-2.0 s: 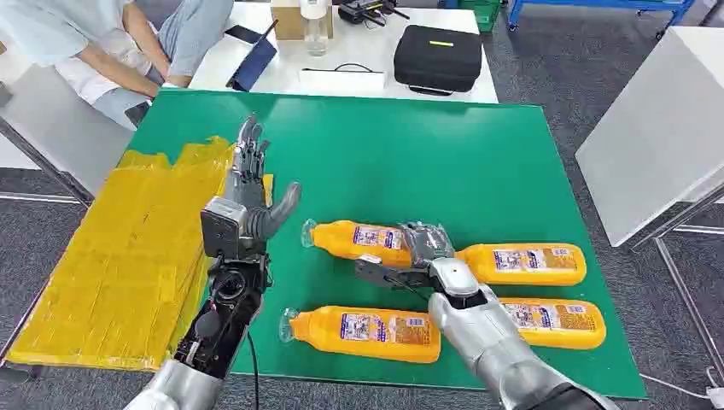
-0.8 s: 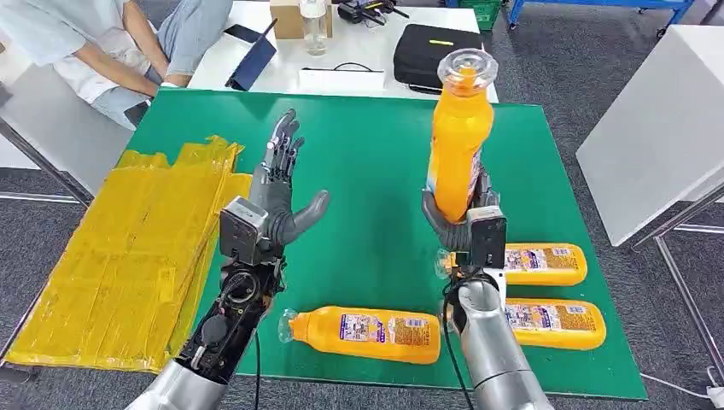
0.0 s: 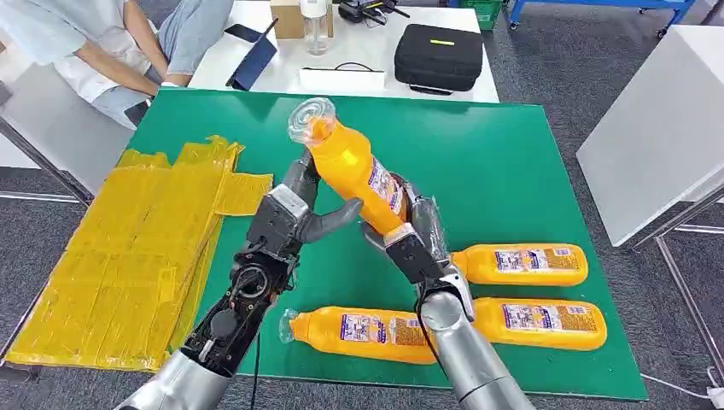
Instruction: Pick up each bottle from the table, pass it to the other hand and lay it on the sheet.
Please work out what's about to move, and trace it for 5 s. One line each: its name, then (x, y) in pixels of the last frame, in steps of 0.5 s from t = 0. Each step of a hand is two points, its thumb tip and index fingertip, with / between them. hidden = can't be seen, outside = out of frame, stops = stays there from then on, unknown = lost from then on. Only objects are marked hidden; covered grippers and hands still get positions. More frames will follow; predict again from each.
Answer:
orange detergent bottle: (355, 173) (359, 173) (348, 181) (332, 165) (316, 148) (288, 155) (251, 178) (214, 201) (200, 210) stops
left robot hand: (360, 203)/(321, 140) (378, 211)/(338, 152) (364, 195)/(354, 137) (352, 182)/(333, 122) (341, 169)/(313, 107) (314, 177)/(290, 118) (277, 199)/(266, 147) (241, 221)/(243, 176) (225, 222)/(222, 177) (224, 209)/(205, 160) (222, 195)/(187, 142)
right robot hand: (364, 224)/(395, 174) (365, 231)/(397, 178) (356, 231)/(387, 181) (358, 236)/(394, 177) (360, 240)/(401, 173) (358, 242)/(400, 169) (352, 242)/(394, 165) (347, 241)/(387, 161) (341, 255)/(371, 173) (335, 277)/(347, 196) (329, 300)/(324, 219)

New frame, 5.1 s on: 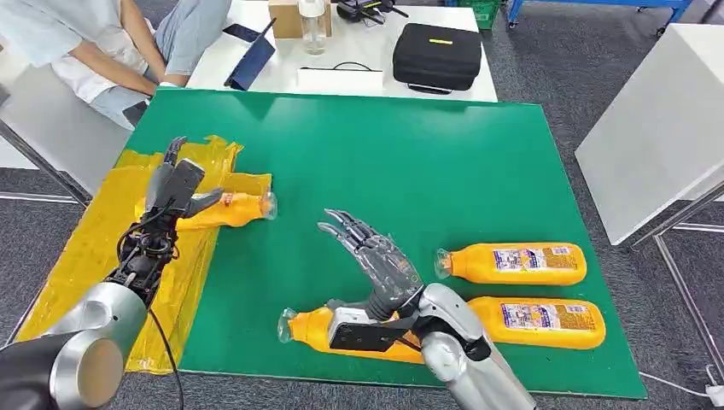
orange detergent bottle: (204, 210) (203, 228) (204, 221) stops
orange detergent bottle: (364, 333) (364, 333) (364, 333) (364, 331) (361, 322) (359, 313) (359, 310) (365, 292) (368, 279) (416, 252) (454, 225)
left robot hand: (222, 193)/(183, 138) (258, 172)/(227, 119) (267, 159)/(257, 114) (256, 158)/(257, 118) (257, 160)/(260, 122) (259, 162)/(262, 125) (276, 168)/(266, 127) (295, 189)/(267, 134) (296, 195)/(267, 134) (273, 185)/(238, 139) (267, 180)/(233, 141)
right robot hand: (328, 305)/(319, 223) (346, 326)/(318, 256) (368, 357)/(332, 293) (373, 363)/(338, 303) (371, 352)/(339, 295) (369, 342)/(340, 288) (368, 339)/(340, 285) (374, 326)/(356, 266) (380, 317)/(368, 255) (407, 283)/(429, 229) (428, 251)/(478, 204)
human hand on the left: (170, 87)/(169, 96) (170, 87)/(169, 96) (170, 87)/(169, 96) (170, 87)/(170, 96) (173, 83)/(178, 93) (176, 80)/(185, 89) (147, 97)/(152, 109) (116, 109)/(122, 118) (121, 103)/(127, 111) outside outside
human hand on the right: outside outside outside outside outside (181, 76)/(184, 87) (145, 96)/(138, 109) (111, 109)/(96, 117) (116, 103)/(101, 111) outside outside

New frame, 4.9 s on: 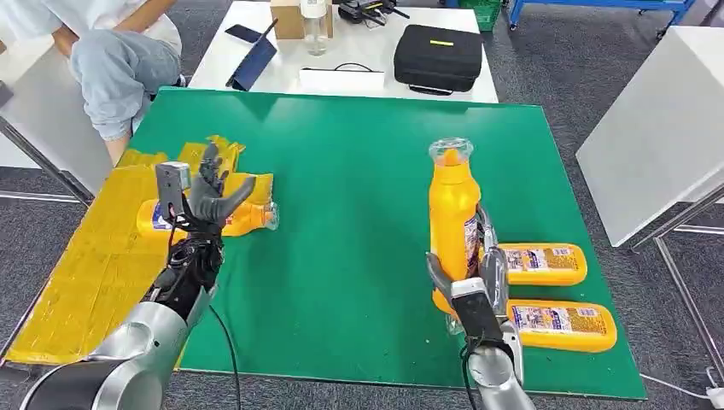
orange detergent bottle: (205, 217) (205, 217) (205, 217) (205, 217) (205, 217) (208, 210) (250, 97) (258, 75) stops
orange detergent bottle: (455, 230) (449, 206) (433, 202) (414, 201) (383, 201) (361, 203) (347, 208) (345, 210) (345, 211) (350, 212) (336, 202)
left robot hand: (253, 178)/(215, 144) (320, 188)/(304, 129) (333, 193)/(330, 121) (349, 212)/(346, 137) (362, 224)/(353, 149) (363, 221)/(346, 157) (360, 218)/(358, 144) (362, 219)/(364, 142) (364, 219)/(369, 168) (368, 219)/(372, 178) (358, 205)/(352, 166)
right robot hand: (429, 255)/(478, 208) (424, 233)/(476, 187) (411, 229)/(460, 178) (394, 230)/(439, 178) (367, 235)/(406, 178) (349, 241)/(384, 180) (338, 252)/(370, 192) (338, 256)/(369, 196) (337, 256)/(369, 195) (341, 258)/(373, 198) (345, 263)/(390, 189)
human hand on the left: outside (86, 66)/(88, 75) (72, 117)/(81, 136) (126, 152)/(128, 168) (153, 140)/(158, 161) (194, 192)/(188, 232) (251, 114)/(263, 131) (178, 56)/(188, 74) (144, 48)/(153, 63) (136, 51)/(146, 62) (130, 50)/(142, 61)
human hand on the right: outside (97, 48)/(96, 58) (97, 50)/(98, 65) (98, 55)/(101, 68) (105, 61)/(110, 75) (109, 64)/(115, 79) (114, 63)/(119, 75) (132, 50)/(136, 64) (125, 47)/(129, 64) outside outside
second person's hand: outside outside outside outside outside outside outside outside (226, 34)/(251, 17) (230, 38)/(257, 24) (235, 33)/(265, 24)

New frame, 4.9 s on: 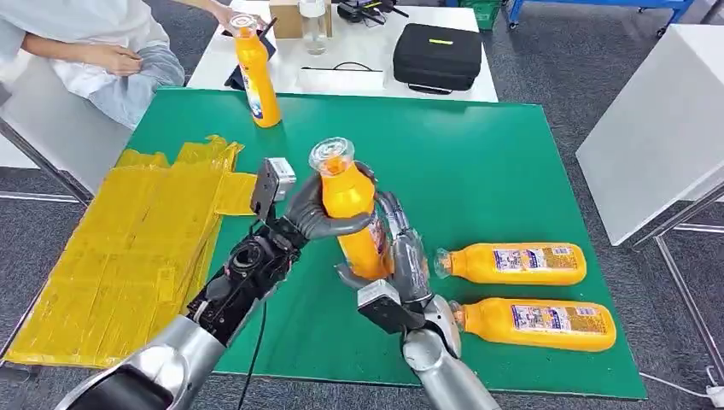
orange detergent bottle: (353, 212) (270, 162) (210, 165) (203, 190) (196, 214) (218, 209) (223, 226) (223, 230) (225, 224) (224, 228) (224, 231)
left robot hand: (372, 216)/(374, 177) (303, 161)/(262, 126) (248, 187)/(249, 134) (242, 209)/(248, 169) (235, 231)/(248, 204) (249, 211)/(246, 172) (269, 188)/(250, 124) (283, 185)/(257, 99) (289, 192)/(263, 101) (292, 197)/(267, 108) (295, 202)/(271, 115)
right robot hand: (337, 266)/(379, 194) (376, 249)/(432, 172) (408, 230)/(476, 155) (428, 230)/(497, 160) (448, 231)/(518, 164) (446, 232)/(512, 164) (455, 253)/(493, 183) (489, 280)/(508, 208) (515, 289)/(536, 220) (515, 280)/(538, 216) (514, 273)/(537, 219)
human hand on the left: (130, 50)/(141, 61) (131, 51)/(143, 62) (132, 52)/(144, 63) (132, 52)/(144, 63) (132, 52)/(144, 63) (132, 50)/(144, 62) (132, 50)/(145, 61) (132, 51)/(144, 62) (133, 52)/(144, 64) (135, 53)/(144, 66) (159, 98)/(162, 113)

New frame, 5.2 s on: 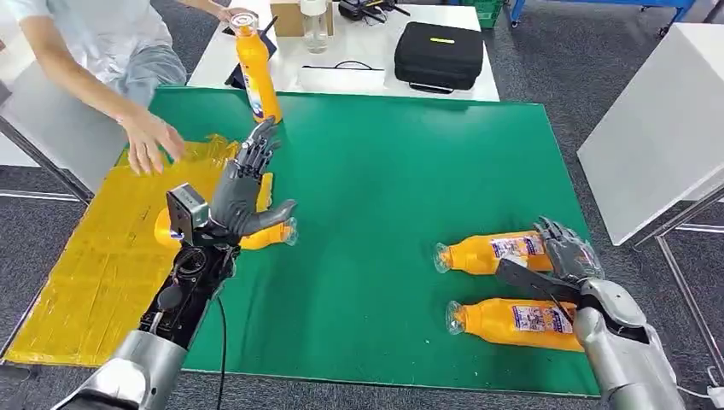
orange detergent bottle: (224, 231) (221, 231) (197, 152) (187, 77) (186, 62) stops
orange detergent bottle: (510, 253) (515, 230) (516, 232) (507, 227) (488, 194) (465, 154) (431, 126) (360, 147) (322, 168) (322, 175) (325, 178)
left robot hand: (295, 203)/(273, 118) (296, 202)/(275, 120) (297, 202)/(278, 122) (295, 205)/(274, 129) (306, 202)/(288, 129) (321, 196)/(307, 128) (334, 189)/(323, 125) (339, 180)/(324, 118) (336, 181)/(323, 121) (336, 186)/(324, 131) (341, 187)/(332, 144)
right robot hand: (512, 271)/(534, 224) (523, 256)/(543, 222) (523, 256)/(545, 228) (508, 249)/(536, 223) (484, 230)/(517, 198) (458, 206)/(496, 167) (425, 192)/(464, 145) (371, 213)/(397, 159) (342, 230)/(359, 174) (341, 237)/(357, 183) (347, 244)/(367, 188)
human hand on the left: (183, 143)/(179, 160) (200, 190)/(175, 224) (163, 114)/(169, 145) (183, 95)/(194, 111) (170, 82)/(181, 96) (149, 72)/(158, 85) (132, 63)/(140, 77) stops

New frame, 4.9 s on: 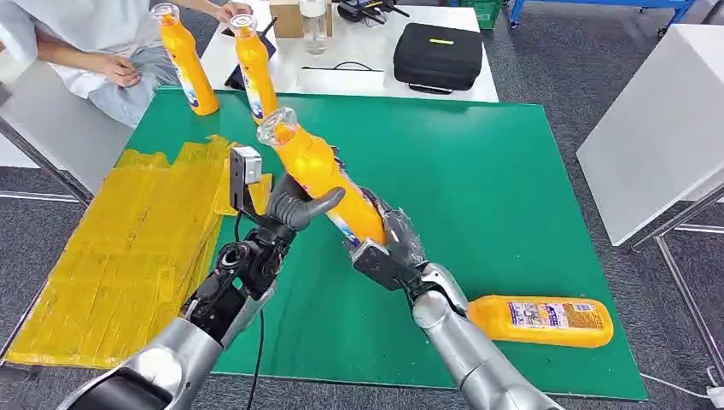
orange detergent bottle: (328, 182) (314, 161) (280, 139) (217, 117) (195, 173) (207, 191) (212, 197) stops
left robot hand: (343, 190)/(336, 148) (336, 172)/(315, 129) (304, 158)/(287, 110) (235, 151)/(248, 94) (215, 200)/(231, 167) (204, 217)/(217, 161) (221, 212)/(217, 153) (243, 183)/(223, 124) (253, 171)/(221, 105) (261, 164)/(229, 95) (267, 165)/(235, 94)
right robot hand: (345, 242)/(364, 188) (356, 250)/(378, 187) (384, 250)/(417, 181) (440, 237)/(497, 170) (464, 232)/(523, 165) (454, 247)/(499, 177) (448, 297)/(461, 218) (490, 333)/(489, 253) (533, 349)/(536, 272) (553, 351)/(557, 293) (548, 339)/(558, 284)
second person's hand: (227, 25)/(251, 12) (229, 26)/(254, 13) (230, 26)/(257, 14) (231, 26)/(259, 16) (230, 26)/(257, 16) (228, 26)/(257, 17) (222, 28)/(249, 14) (225, 27)/(252, 14) (226, 29)/(254, 17) (232, 31)/(266, 21) (229, 32)/(261, 22)

